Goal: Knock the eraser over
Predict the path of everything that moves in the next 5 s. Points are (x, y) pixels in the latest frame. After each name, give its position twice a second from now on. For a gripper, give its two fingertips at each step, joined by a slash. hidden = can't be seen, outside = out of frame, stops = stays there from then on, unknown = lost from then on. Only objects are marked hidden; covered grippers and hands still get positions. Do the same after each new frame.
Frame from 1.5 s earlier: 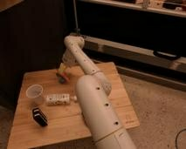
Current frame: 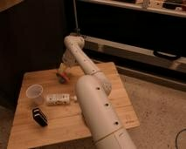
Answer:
robot's right gripper: (70, 68)/(61, 74) (70, 68)/(61, 74) (70, 74)/(59, 82) (69, 78)/(58, 87) (68, 78)/(57, 87) (69, 85)/(57, 92) (65, 90)/(53, 99) (63, 94)/(50, 105) (59, 103)/(54, 107) (57, 105)/(56, 106) (53, 106)/(52, 107)

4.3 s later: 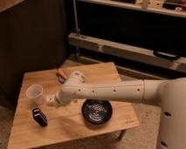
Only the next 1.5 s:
robot's right gripper: (57, 105)/(56, 106) (55, 106)/(54, 107) (47, 107)/(46, 108) (41, 108)/(41, 109)

